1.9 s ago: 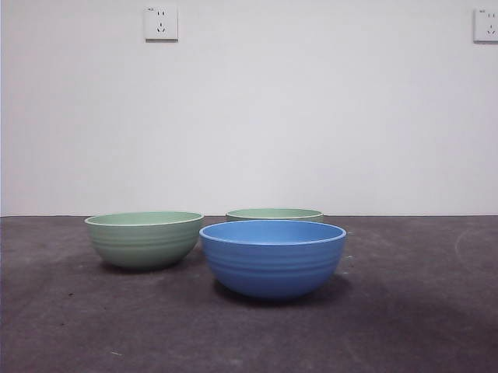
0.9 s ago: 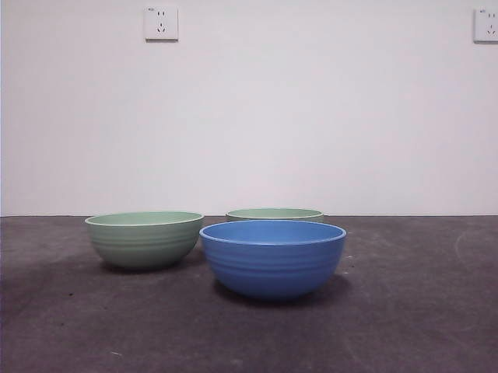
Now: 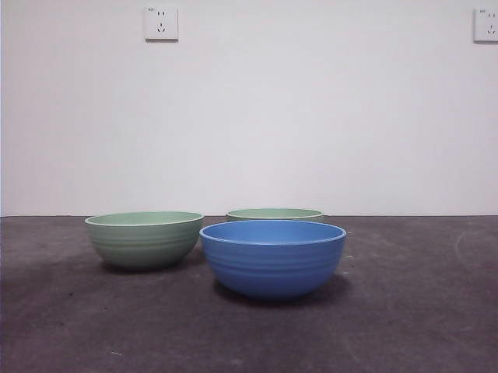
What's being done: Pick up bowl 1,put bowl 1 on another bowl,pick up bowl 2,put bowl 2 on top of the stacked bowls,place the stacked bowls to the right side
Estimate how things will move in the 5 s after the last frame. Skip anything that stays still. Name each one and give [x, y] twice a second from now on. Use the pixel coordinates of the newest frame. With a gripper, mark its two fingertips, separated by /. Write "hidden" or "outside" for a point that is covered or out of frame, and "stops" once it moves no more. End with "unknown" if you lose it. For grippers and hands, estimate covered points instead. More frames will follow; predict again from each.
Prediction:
green bowl: [275, 232] [275, 232] [275, 232] [275, 232] [275, 232] [275, 229] [280, 197] [285, 175] [278, 205] [271, 237] [273, 240]
right gripper: outside [489, 62]/[496, 65] [385, 69]/[442, 107] [325, 138]/[389, 171] [294, 210]/[344, 226] [312, 219]/[330, 226] [321, 195]/[328, 198] [331, 164]/[341, 166] [325, 192]/[336, 194] [313, 215]/[331, 218] [303, 140]/[353, 154]

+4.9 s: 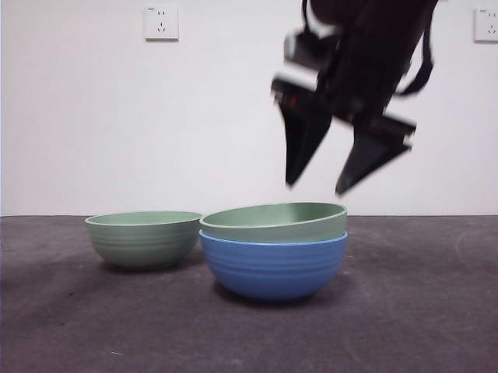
green bowl: [145, 240] [145, 240] [145, 240] [150, 221] [163, 170] [234, 152] [266, 206] [272, 225] stops
left gripper: outside [25, 151]/[84, 118] [74, 216]/[125, 207] [93, 210]/[117, 205] [110, 159]/[121, 158] [180, 138]/[189, 137] [213, 188]/[224, 186] [199, 172]/[230, 165] outside outside outside
right gripper: [289, 185]/[339, 194] [331, 42]/[382, 66] outside outside outside outside outside outside [314, 164]/[391, 182] [306, 202]/[374, 219] [309, 233]/[347, 244]

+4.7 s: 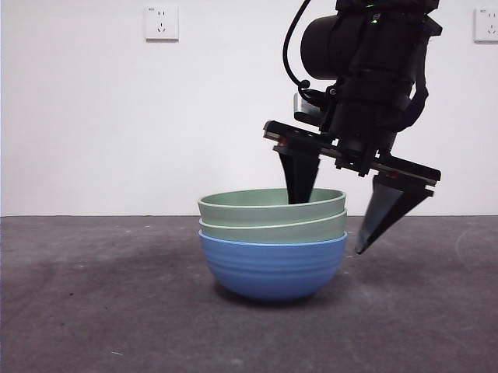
green bowl: [273, 240] [267, 240] [325, 212] [400, 211] [399, 225] [401, 227] stops
green bowl: [272, 225] [266, 223] [324, 198] [399, 198] [398, 211] [400, 214] stops
blue bowl: [273, 260] [267, 260] [325, 232] [400, 229] [400, 241] stops
right gripper: [298, 237]/[359, 253] [320, 229]/[338, 236] [372, 200]/[391, 207] [445, 202]/[463, 207] [442, 214]/[462, 223] [456, 148]/[484, 163] [465, 106]/[496, 124] outside outside outside outside

